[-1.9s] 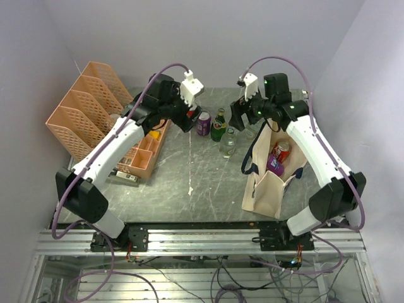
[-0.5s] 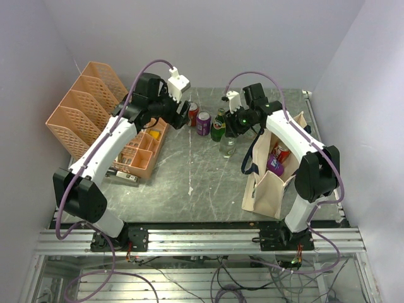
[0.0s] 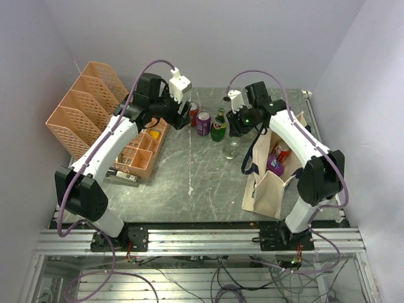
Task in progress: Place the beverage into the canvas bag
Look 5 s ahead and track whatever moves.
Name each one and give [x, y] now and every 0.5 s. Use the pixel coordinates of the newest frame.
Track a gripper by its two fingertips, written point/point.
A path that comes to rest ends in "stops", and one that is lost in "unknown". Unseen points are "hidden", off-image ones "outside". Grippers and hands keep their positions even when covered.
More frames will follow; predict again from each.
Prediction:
clear glass bottle: [232, 144] [245, 125] [266, 123] [287, 135] [286, 140] [287, 137] [283, 141] [278, 140] [274, 143] [271, 149] [270, 155]
purple soda can: [275, 165] [275, 165] [275, 165] [275, 165] [275, 165] [275, 165] [274, 165] [273, 166] [271, 169] [271, 172] [271, 175]
left gripper: [182, 128]/[191, 105] [193, 133]/[203, 111] [213, 141]/[223, 122] [239, 151]/[247, 133] [253, 148]/[258, 134] [259, 146]/[263, 138] [257, 145]/[261, 140] [255, 145]/[259, 141] stops
right gripper: [231, 131]/[237, 137] [244, 115]/[252, 122] [267, 113]/[274, 121] [289, 123]/[296, 132] [289, 127]/[296, 135] [290, 124]/[296, 132] [285, 128]/[292, 136] [279, 128]/[286, 135] [275, 130]/[282, 138] [272, 138]/[278, 145] [269, 147]/[275, 155]

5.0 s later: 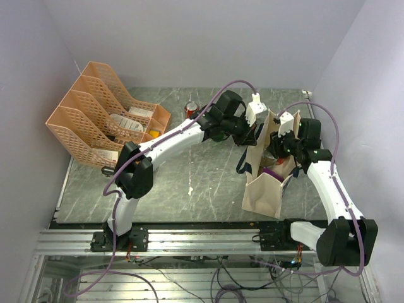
green glass bottle: [218, 127] [218, 127] [218, 127] [218, 127] [218, 127] [218, 127] [218, 127] [218, 127] [219, 126] [225, 119] [230, 112]
left gripper: [254, 145]/[257, 141] [254, 146]/[257, 142] [254, 146]/[258, 142] [254, 146]/[257, 141] [249, 145]/[255, 136] [244, 144]/[254, 131] [232, 142]/[244, 126] [209, 137]/[222, 119] [188, 128]/[197, 107] stops
right gripper: [268, 148]/[275, 155] [268, 149]/[275, 157] [268, 150]/[275, 158] [266, 145]/[276, 157] [267, 127]/[276, 139] [267, 109]/[276, 120] [259, 99]/[268, 110] [237, 103]/[247, 112] [222, 106]/[230, 115] [228, 102]/[236, 110] [234, 98]/[241, 106]

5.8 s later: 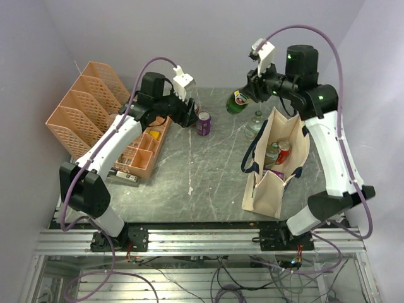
green glass bottle: [239, 101] [258, 110] [274, 125] [287, 152] [285, 159] [287, 160] [288, 160] [289, 159] [289, 158] [284, 160] [281, 159]
left gripper: [189, 127]/[196, 110] [205, 129]/[212, 115] [225, 137]/[232, 126] [250, 153]/[257, 144] [257, 168]/[265, 161] [263, 181]/[271, 176] [265, 188]/[273, 185] [267, 191]/[274, 189] [268, 194]/[275, 193] [269, 197]/[276, 196] [269, 199]/[276, 198]
right gripper: [244, 90]/[251, 98] [265, 100]/[272, 110] [282, 116]/[289, 126] [293, 140]/[299, 149] [290, 145]/[297, 154] [292, 147]/[298, 155] [293, 147]/[299, 156] [294, 146]/[300, 155] [294, 146]/[300, 155] [290, 147]/[296, 155] [288, 145]/[294, 154]

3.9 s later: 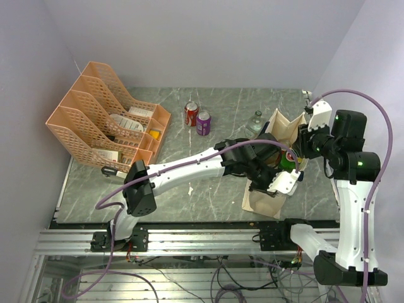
green glass bottle: [290, 158] [285, 159] [280, 161] [283, 154] [285, 148] [286, 154] [285, 135] [281, 123] [257, 123] [222, 127] [215, 141]
left gripper: [268, 194]/[275, 193] [269, 196]/[276, 195] [270, 198]/[277, 198] [267, 200]/[273, 199] [263, 202]/[270, 200] [262, 202]/[269, 199] [258, 199]/[270, 194] [253, 175]/[267, 171] [224, 158]/[237, 149] [187, 152]/[197, 136] [180, 140]/[188, 121]
right gripper: [295, 146]/[301, 155] [291, 146]/[297, 155] [287, 147]/[294, 156] [289, 140]/[295, 148] [290, 134]/[296, 142] [290, 139]/[297, 148] [290, 123]/[297, 131] [286, 109]/[293, 118] [259, 105]/[266, 113] [219, 109]/[227, 116] [211, 128]/[219, 134]

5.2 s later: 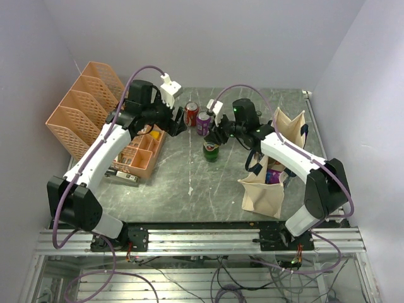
left gripper: [177, 134]/[184, 113] [177, 134]/[185, 111] [185, 133]/[193, 112] [215, 141]/[224, 126] [248, 156]/[257, 145] [259, 162]/[268, 155] [258, 166]/[264, 162] [257, 165]/[263, 162] stops
right gripper: [208, 137]/[215, 143] [207, 139]/[217, 149] [219, 128]/[231, 141] [251, 127]/[262, 141] [272, 150]/[283, 167] [275, 166]/[288, 185] [272, 165]/[286, 186] [276, 157]/[284, 177] [275, 157]/[281, 175] [271, 163]/[280, 178] [274, 167]/[281, 179]

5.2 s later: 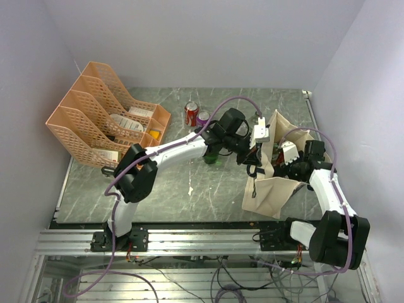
left gripper: [256, 166]/[261, 163] [257, 166]/[262, 163] [258, 166]/[262, 163] [258, 164]/[263, 161] [259, 162]/[263, 159] [259, 160]/[264, 157] [259, 156]/[267, 150] [258, 160]/[272, 159] [263, 189]/[277, 189] [263, 196]/[274, 195] [263, 202]/[272, 199]
right gripper: [275, 168]/[282, 179] [276, 169]/[283, 178] [276, 168]/[283, 176] [284, 161]/[289, 171] [294, 151]/[299, 161] [294, 147]/[300, 159] [285, 150]/[293, 168] [286, 140]/[293, 160] [288, 139]/[295, 158] [285, 149]/[293, 168] [283, 160]/[291, 179]

